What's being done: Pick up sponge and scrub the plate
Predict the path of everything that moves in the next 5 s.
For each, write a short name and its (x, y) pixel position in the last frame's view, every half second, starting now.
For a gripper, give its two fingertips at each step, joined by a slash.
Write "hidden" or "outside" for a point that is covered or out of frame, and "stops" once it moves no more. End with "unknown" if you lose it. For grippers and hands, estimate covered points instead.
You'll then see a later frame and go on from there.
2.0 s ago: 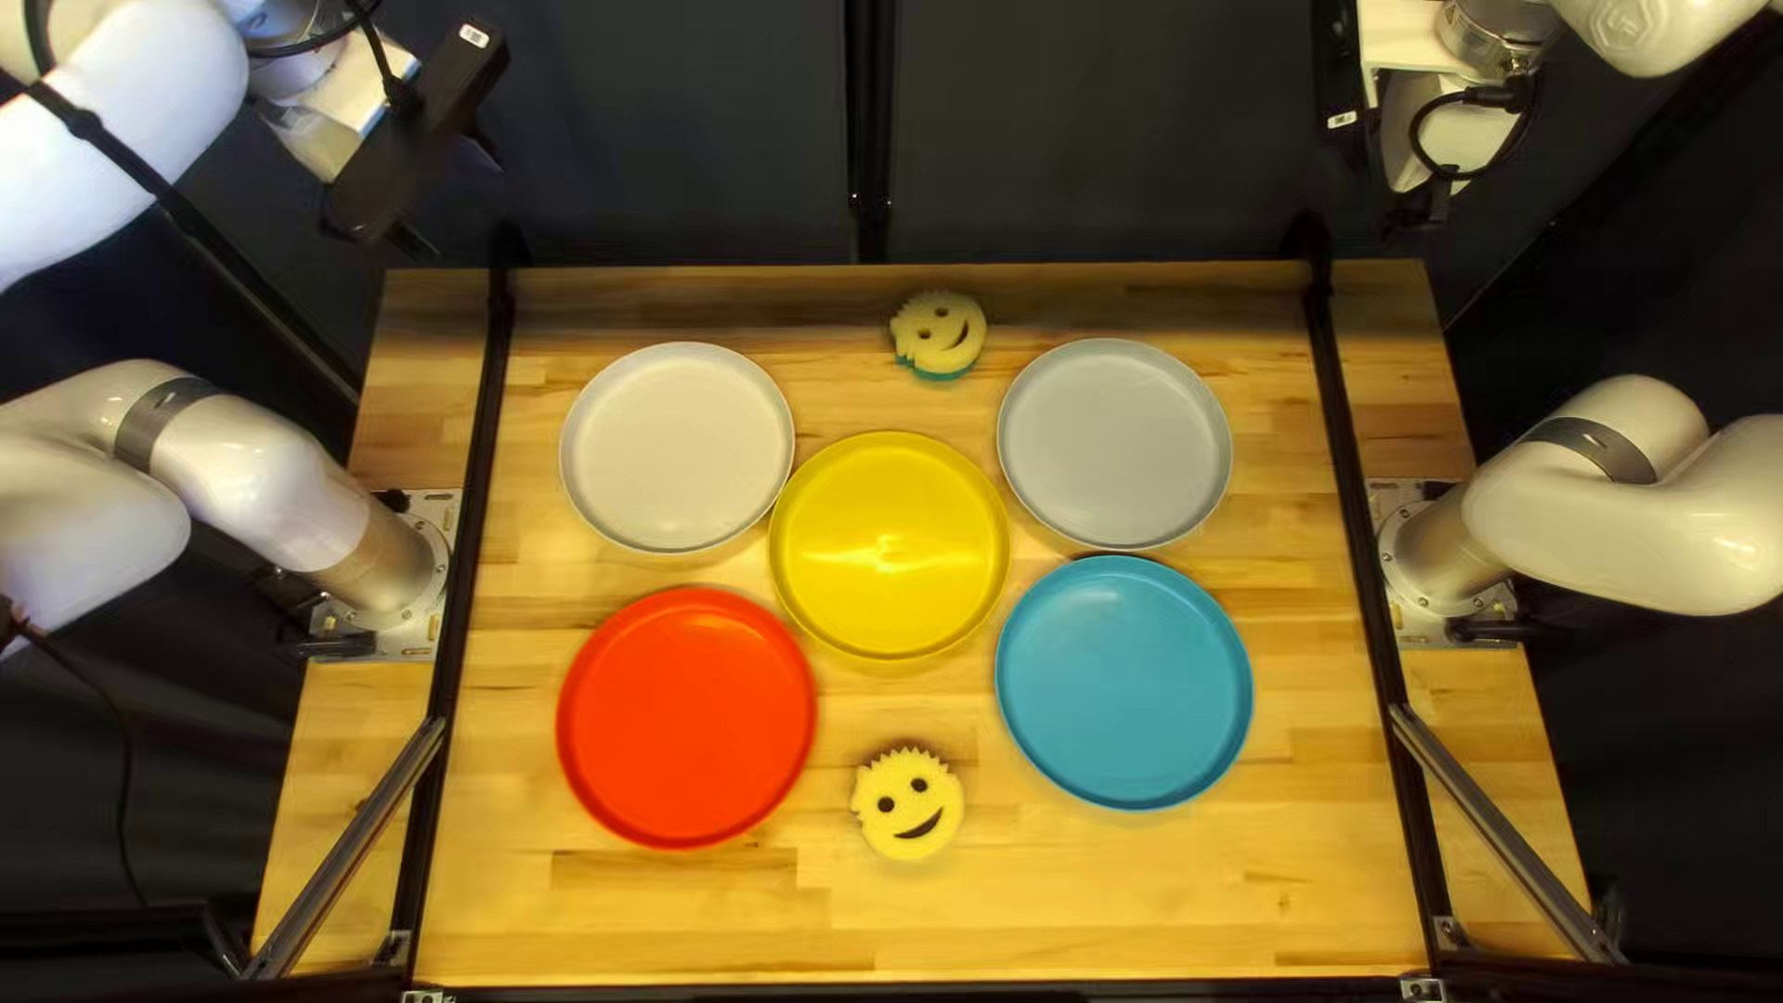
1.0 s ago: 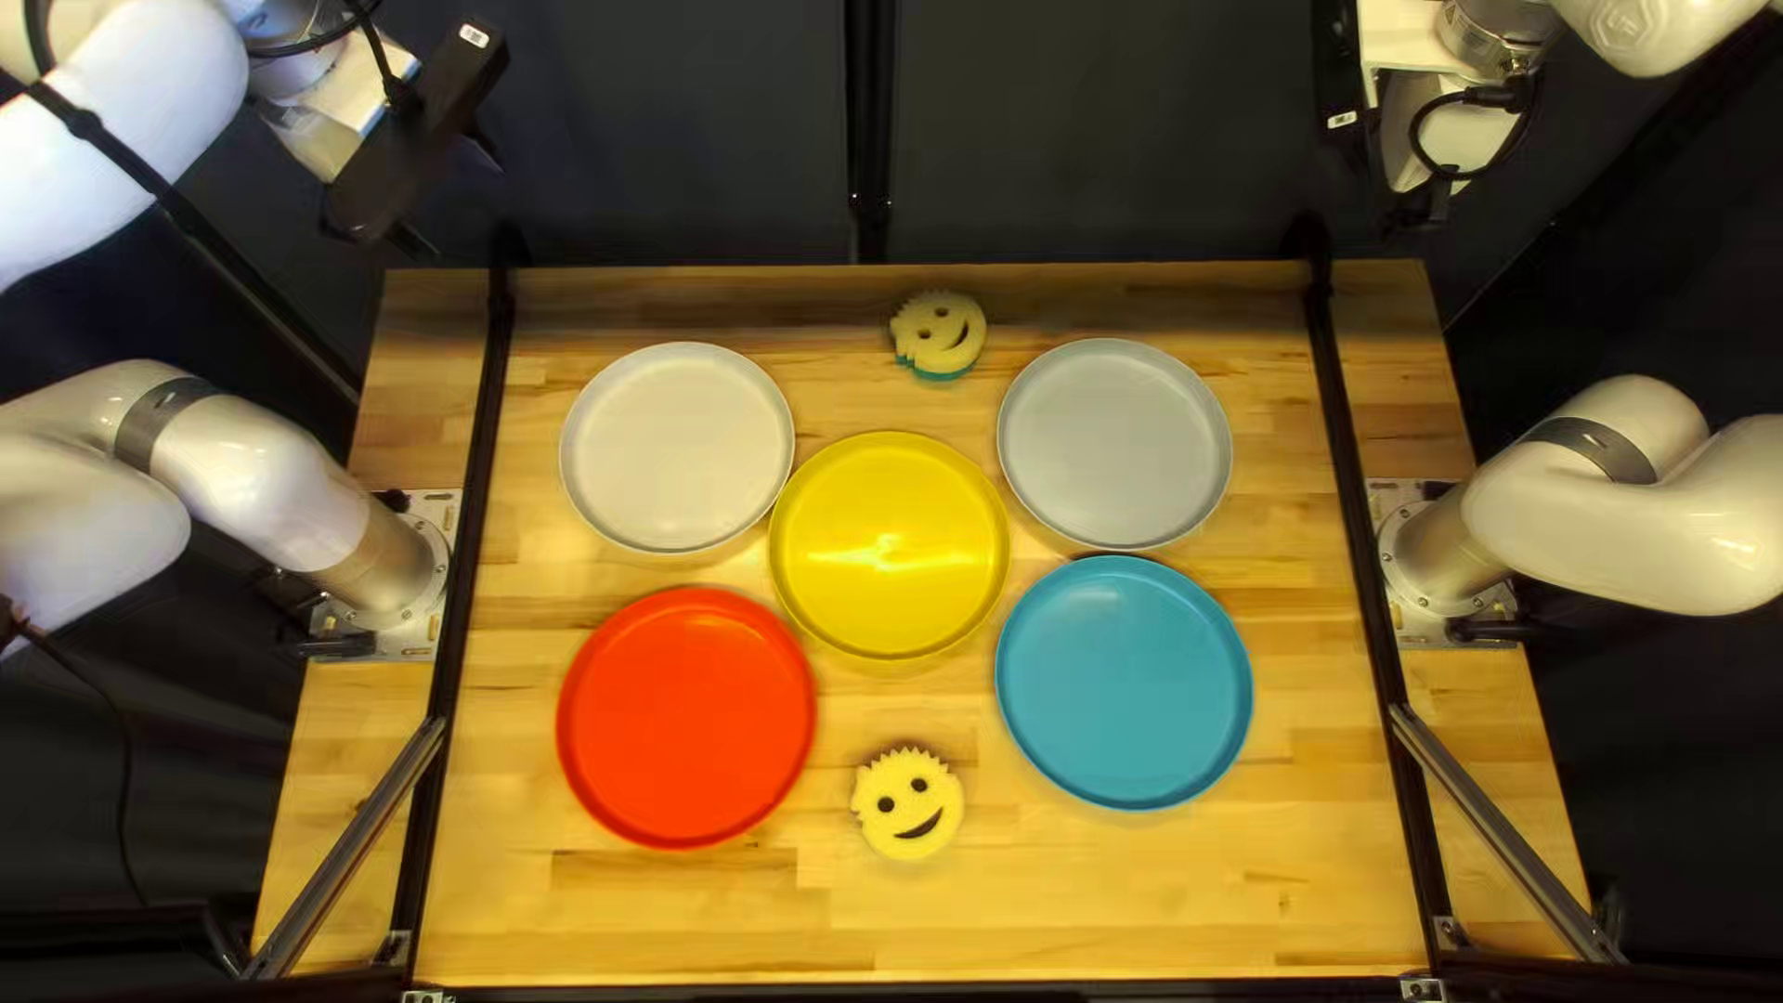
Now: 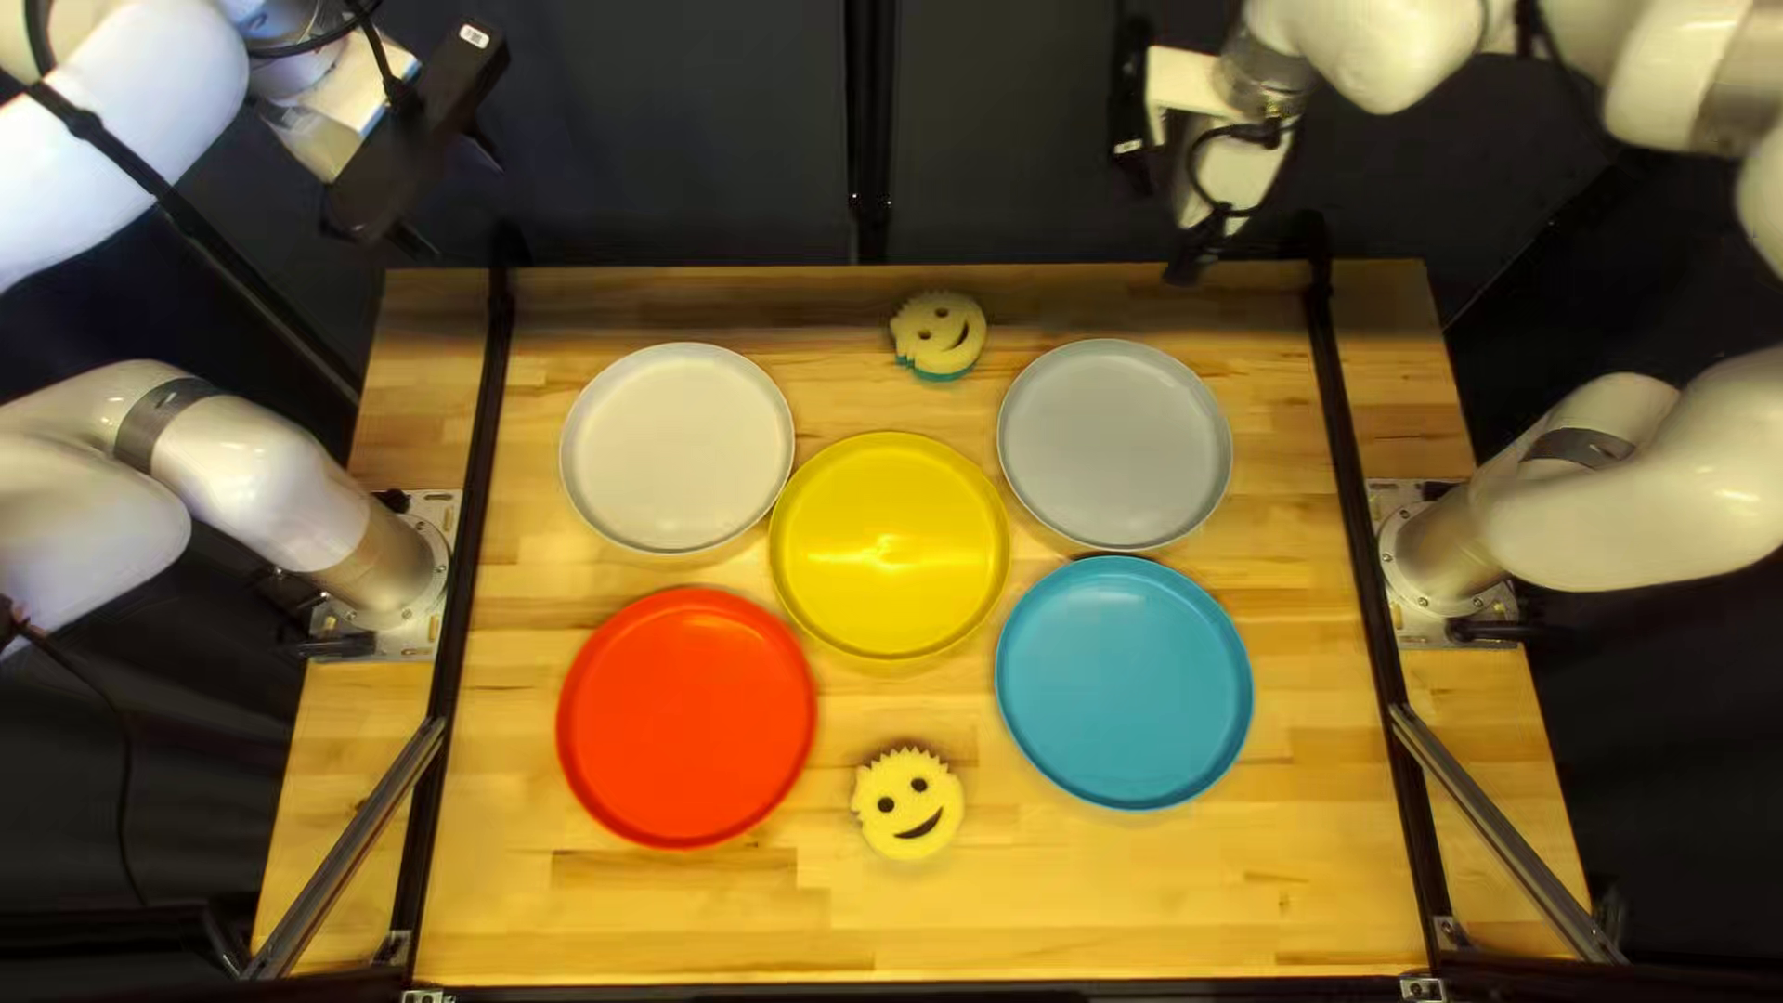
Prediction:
yellow and teal smiley sponge: (939, 334) (939, 334) (939, 334) (939, 334) (939, 334) (939, 334) (939, 334) (939, 334) (940, 330) (953, 327) (997, 346)
robot's right gripper: (1191, 274)/(1191, 203) (1121, 288)/(1120, 216) (1084, 277)/(1086, 209) (984, 289)/(979, 222) (975, 289)/(968, 223) (947, 291)/(936, 231) (949, 301)/(937, 243) (945, 306)/(935, 253) (937, 296)/(937, 296) (950, 288)/(950, 288) (989, 300)/(989, 300)

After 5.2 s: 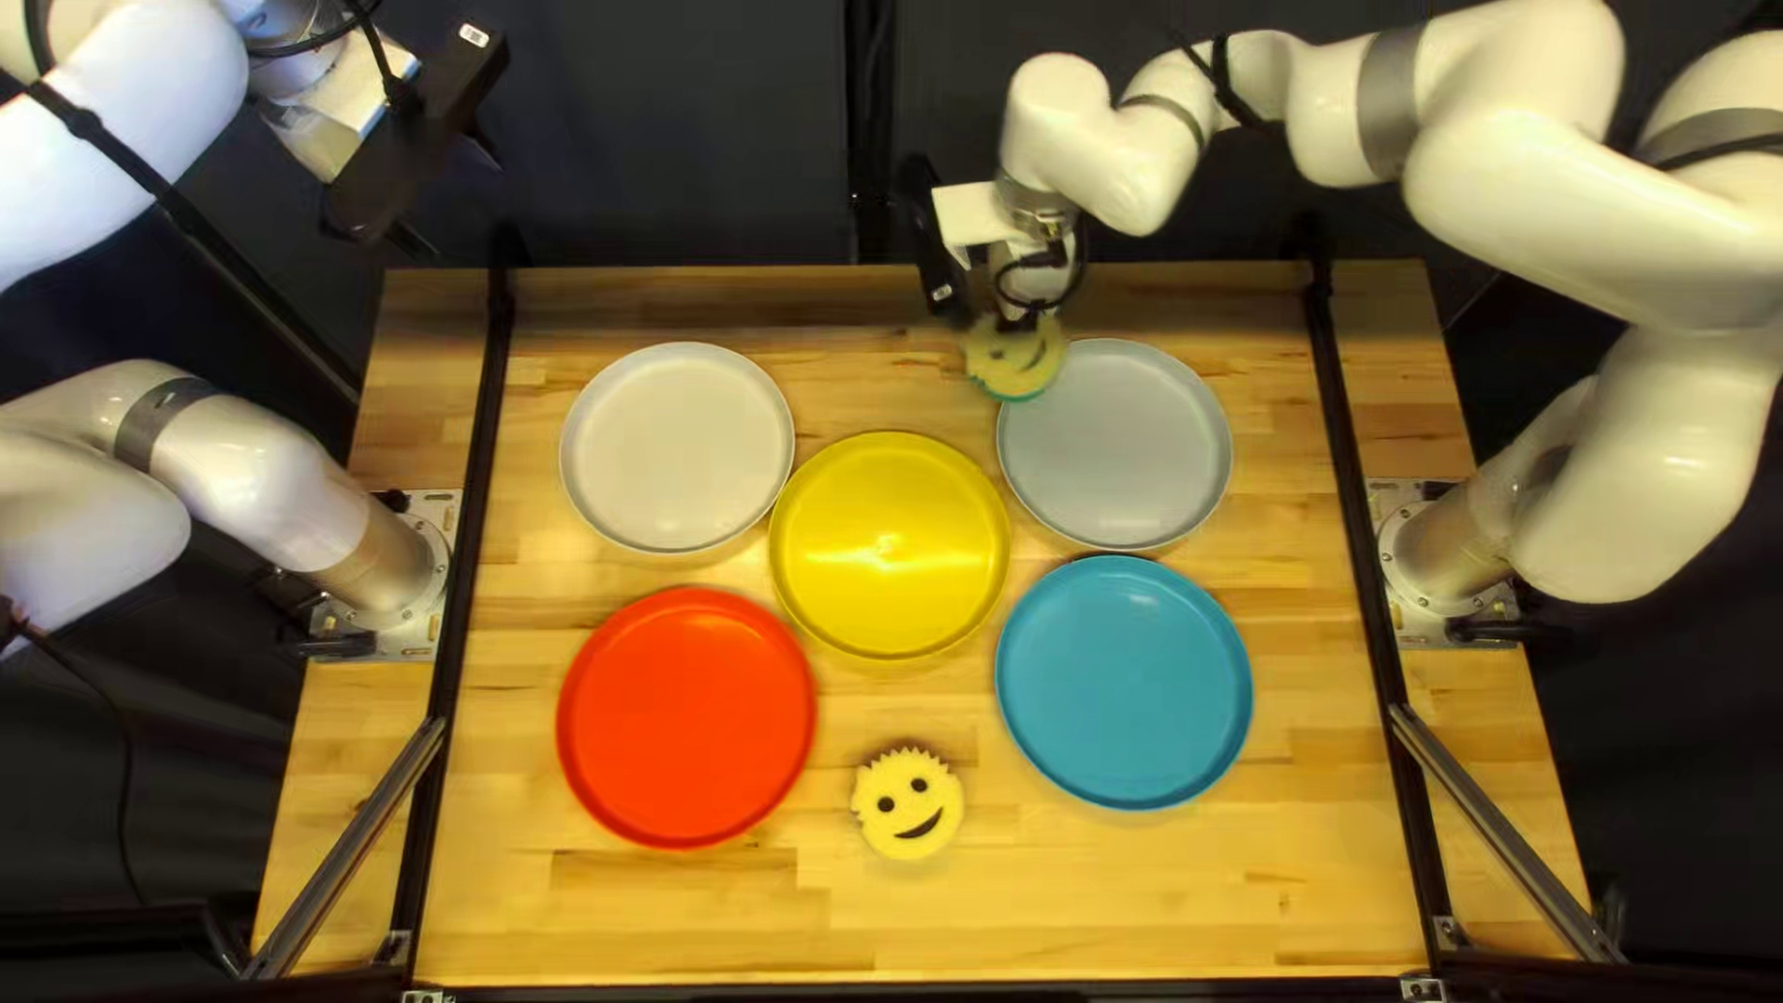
yellow and teal smiley sponge: (1014, 354) (1031, 369) (1045, 404) (1058, 408) (1071, 413) (1085, 402) (1107, 443) (1117, 439) (1120, 409) (1132, 420) (1147, 435)
robot's right gripper: (1014, 315)/(1014, 315) (1030, 324)/(1030, 324) (1043, 363)/(1043, 363) (1073, 410)/(1073, 410) (1072, 412)/(1072, 412) (1084, 363)/(1084, 363) (1100, 403)/(1100, 403) (1122, 434)/(1122, 434) (1122, 374)/(1122, 374) (1133, 384)/(1133, 384) (1153, 427)/(1153, 427)

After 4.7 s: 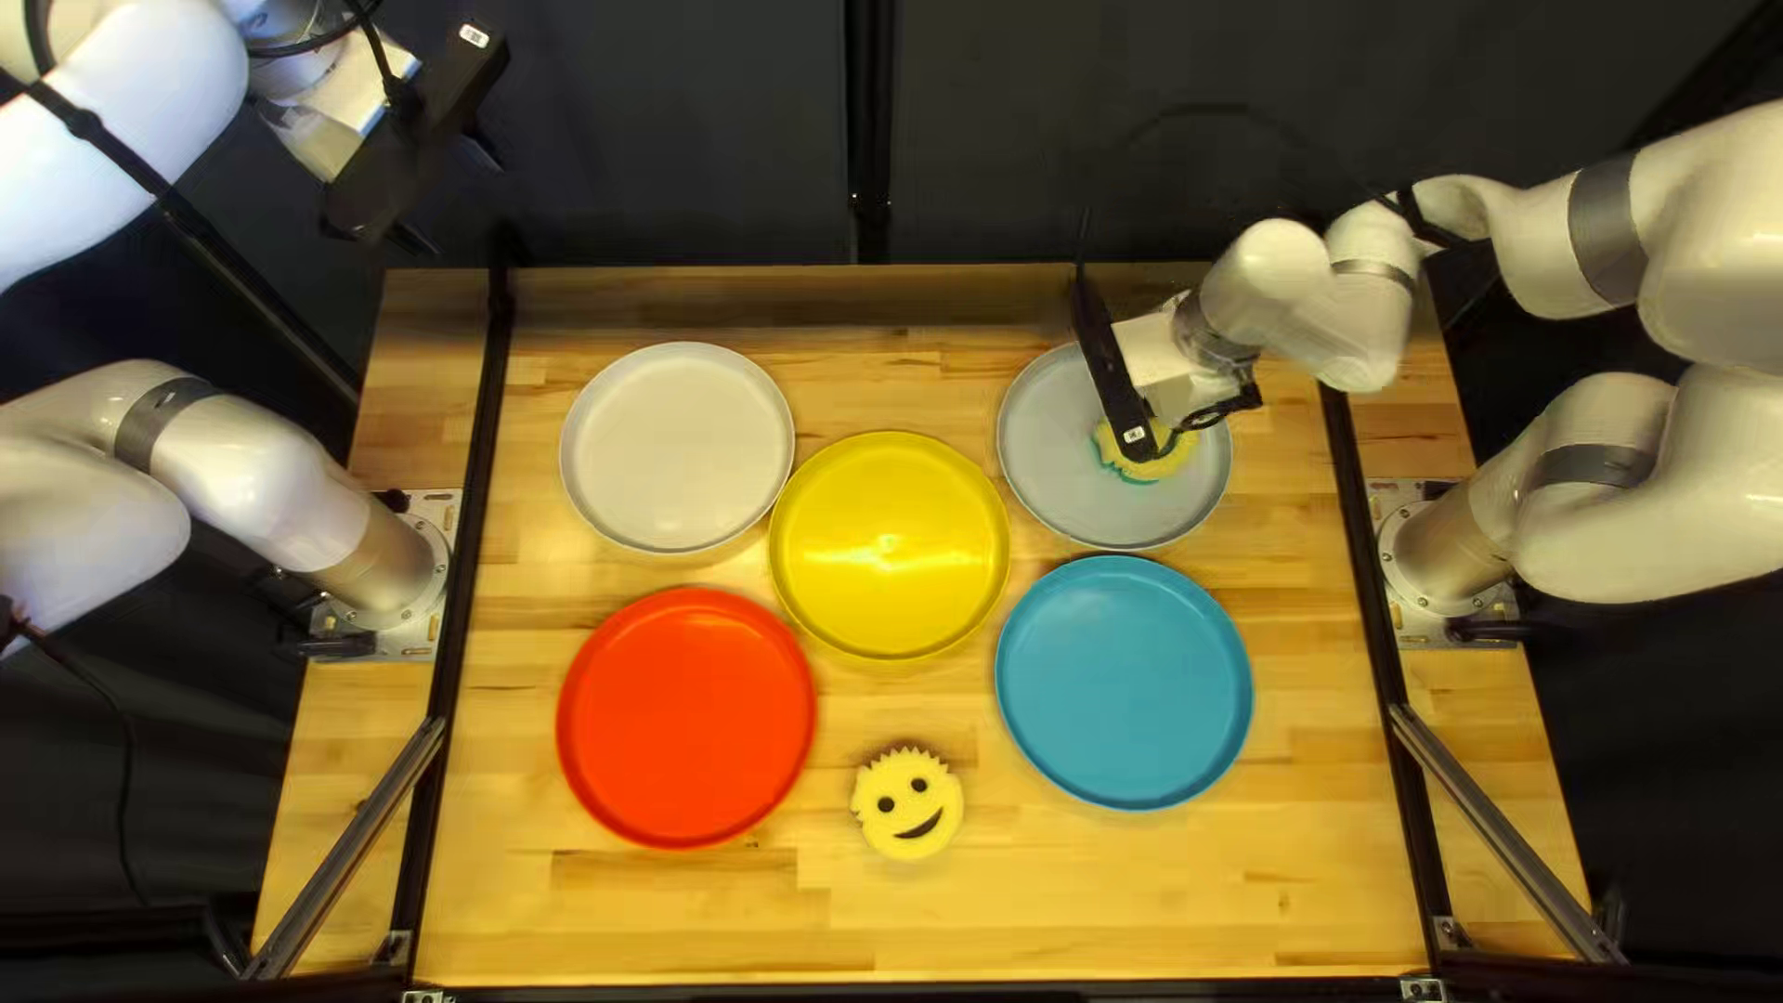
yellow and teal smiley sponge: (1145, 437) (1149, 434) (1147, 410) (1158, 425) (1159, 453) (1148, 424) (1142, 405) (1146, 423) (1124, 436) (1114, 415) (1102, 405)
robot's right gripper: (1144, 403)/(1144, 403) (1155, 423)/(1155, 423) (1141, 370)/(1141, 370) (1155, 387)/(1155, 387) (1157, 424)/(1157, 424) (1144, 390)/(1144, 390) (1132, 359)/(1132, 359) (1153, 397)/(1153, 397) (1127, 426)/(1127, 426) (1112, 374)/(1112, 374) (1104, 361)/(1104, 361)

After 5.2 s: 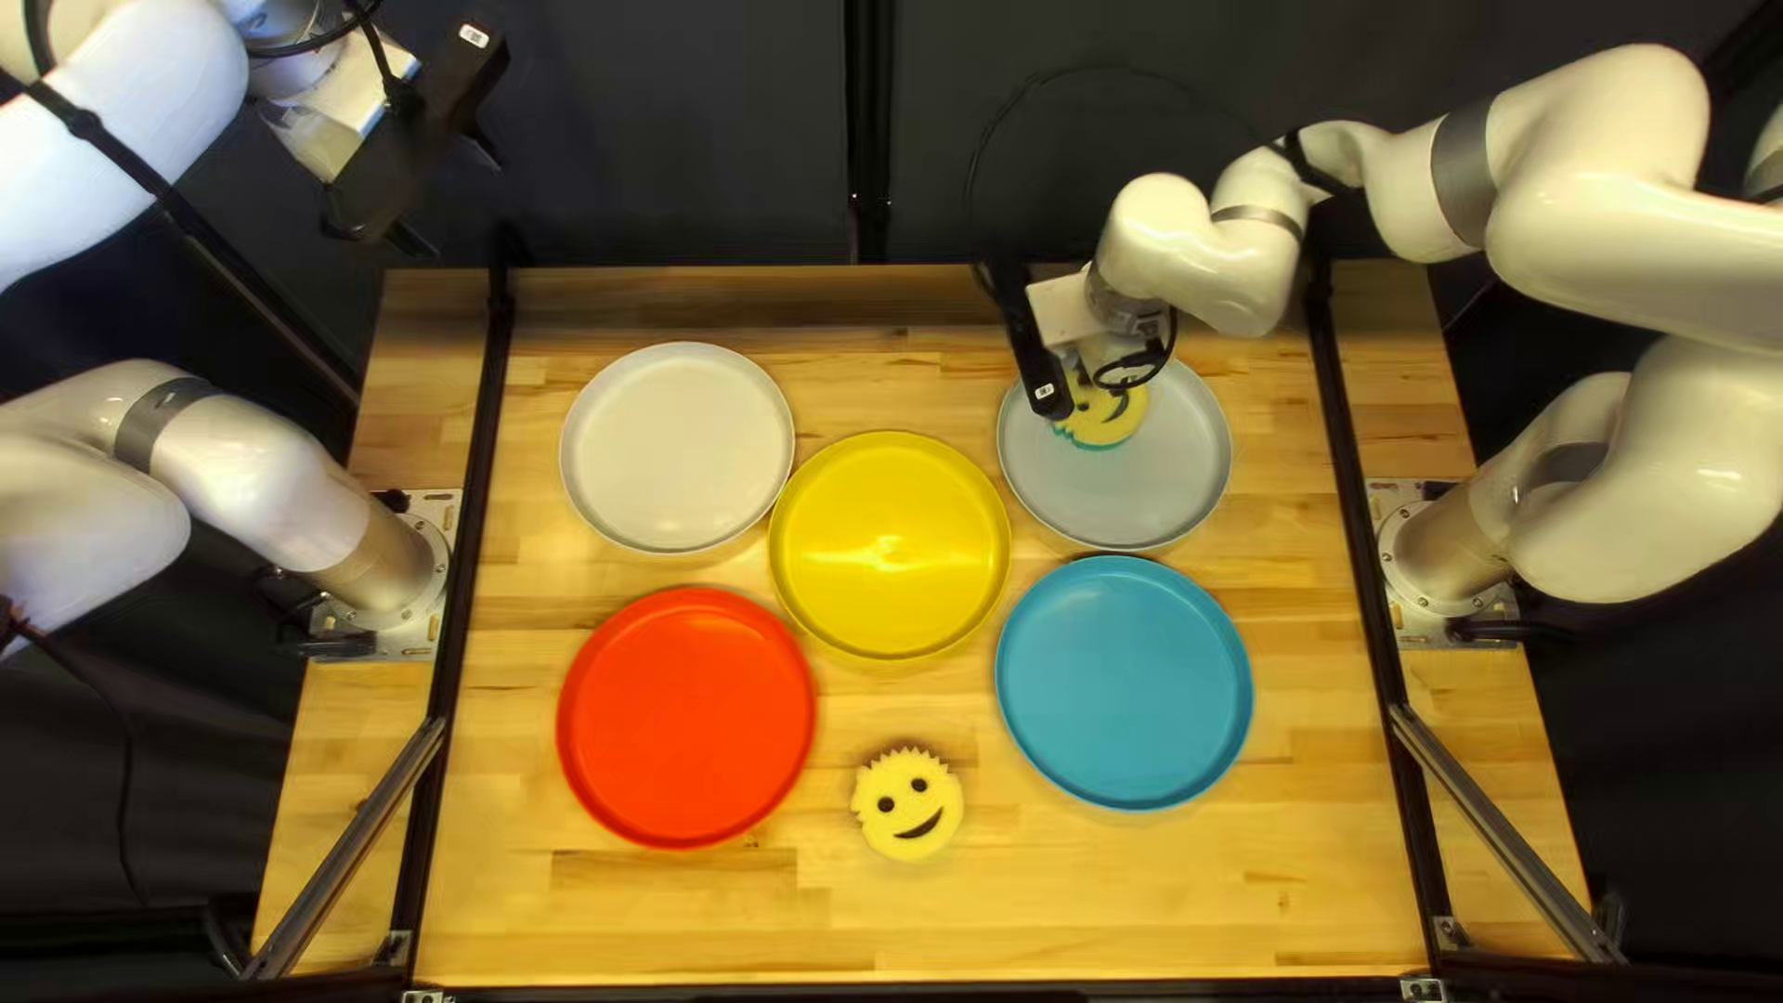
yellow and teal smiley sponge: (1098, 407) (1084, 447) (1081, 412) (1097, 404) (1100, 455) (1119, 438) (1120, 404) (1100, 453) (1085, 489) (1091, 520) (1109, 595)
robot's right gripper: (1097, 369)/(1097, 369) (1079, 410)/(1079, 410) (1075, 378)/(1075, 378) (1095, 365)/(1095, 365) (1092, 420)/(1092, 420) (1114, 406)/(1114, 406) (1118, 360)/(1118, 360) (1096, 417)/(1096, 417) (1081, 451)/(1081, 451) (1080, 465)/(1080, 465) (1091, 558)/(1091, 558)

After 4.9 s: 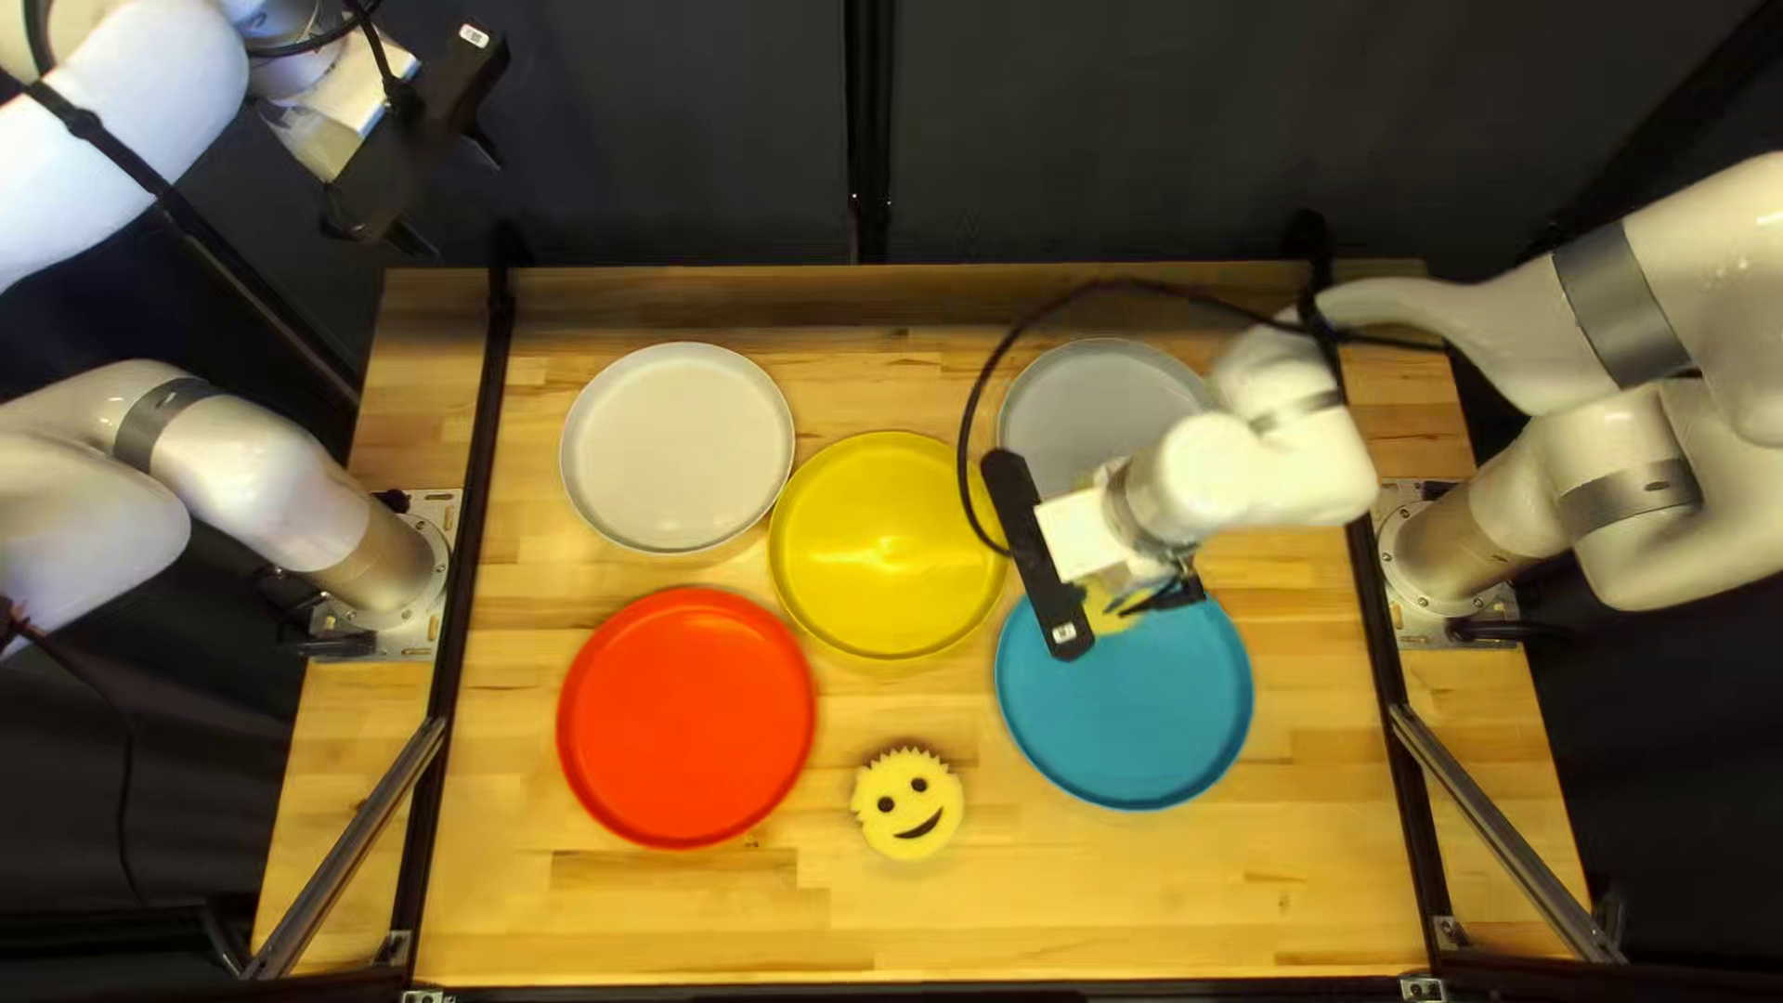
yellow and teal smiley sponge: (1109, 591) (1109, 620) (1103, 655) (1103, 638) (1103, 621) (1112, 615) (1124, 610) (1136, 605) (1165, 653) (1170, 690) (1170, 614)
robot's right gripper: (1089, 540)/(1089, 540) (1092, 577)/(1092, 577) (1086, 607)/(1086, 607) (1069, 635)/(1069, 635) (1088, 577)/(1088, 577) (1082, 619)/(1082, 619) (1083, 642)/(1083, 642) (1114, 564)/(1114, 564) (1127, 619)/(1127, 619) (1127, 675)/(1127, 675) (1133, 590)/(1133, 590)

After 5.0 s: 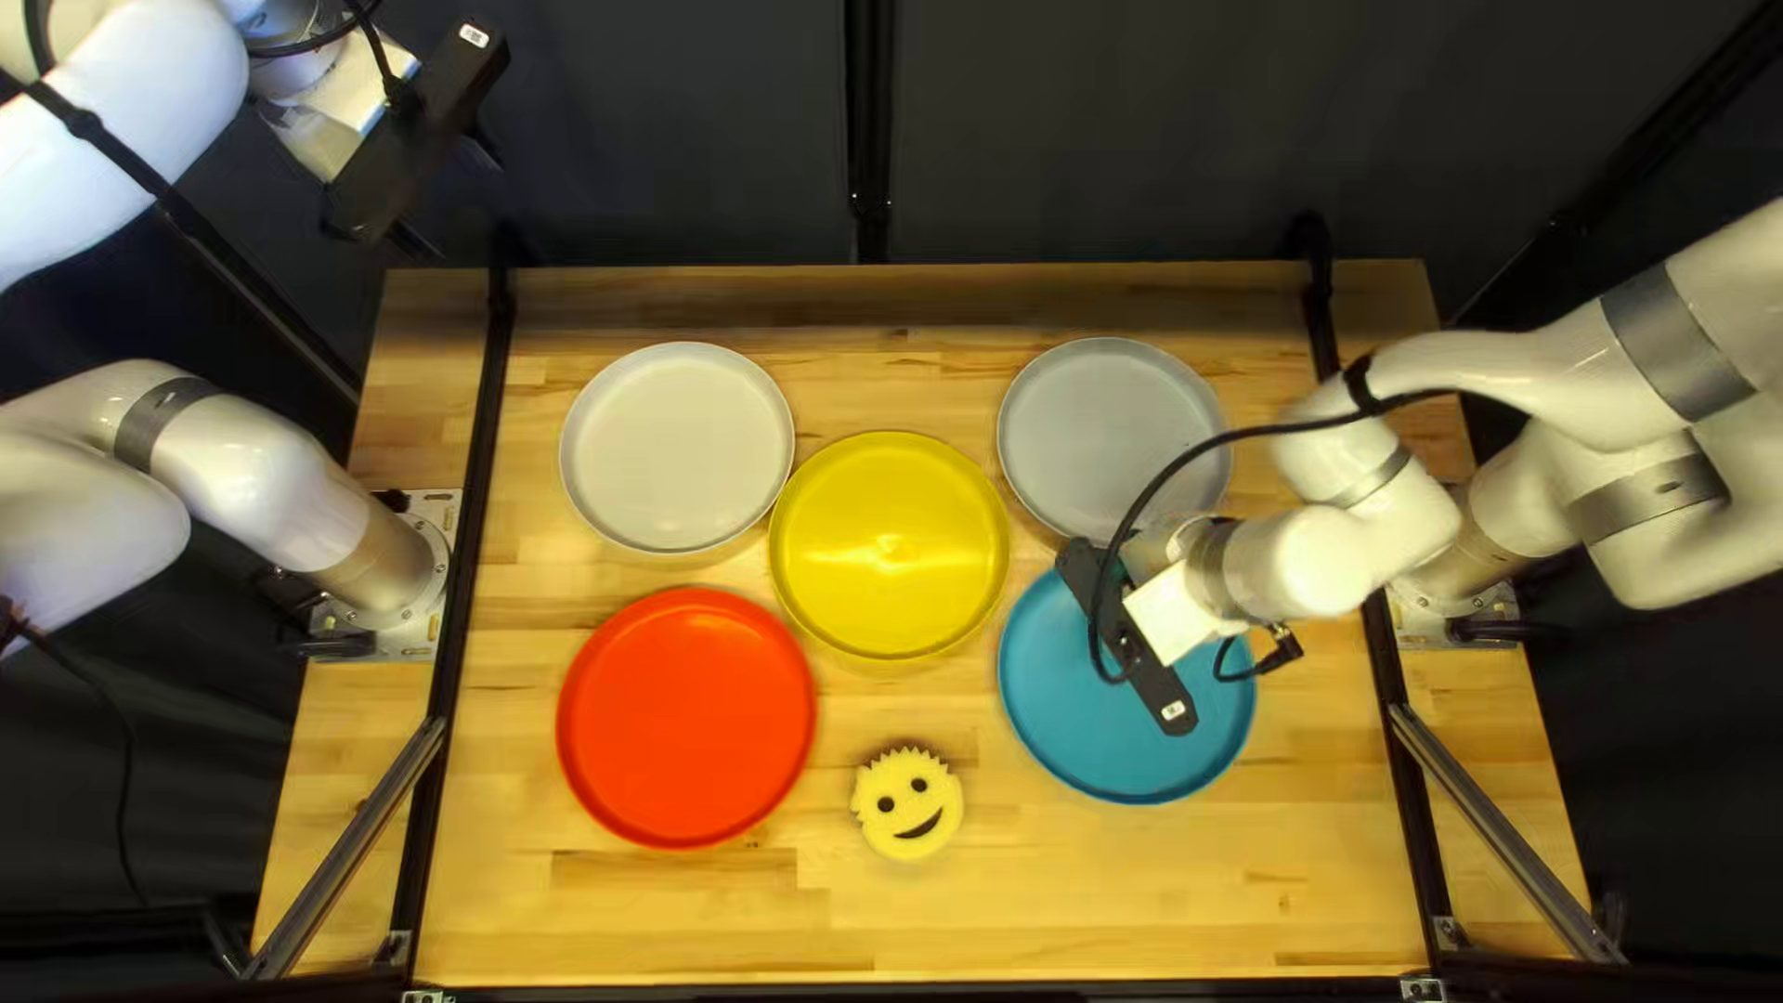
yellow and teal smiley sponge: (1170, 607) (1181, 618) (1201, 677) (1193, 661) (1190, 610) (1185, 654) (1160, 687) (1135, 616) (1085, 572) (1012, 535) (979, 519)
robot's right gripper: (1134, 583)/(1134, 583) (1146, 595)/(1146, 595) (1161, 657)/(1161, 657) (1167, 654)/(1167, 654) (1163, 596)/(1163, 596) (1162, 647)/(1162, 647) (1139, 677)/(1139, 677) (1118, 600)/(1118, 600) (1060, 557)/(1060, 557) (977, 486)/(977, 486) (975, 486)/(975, 486)

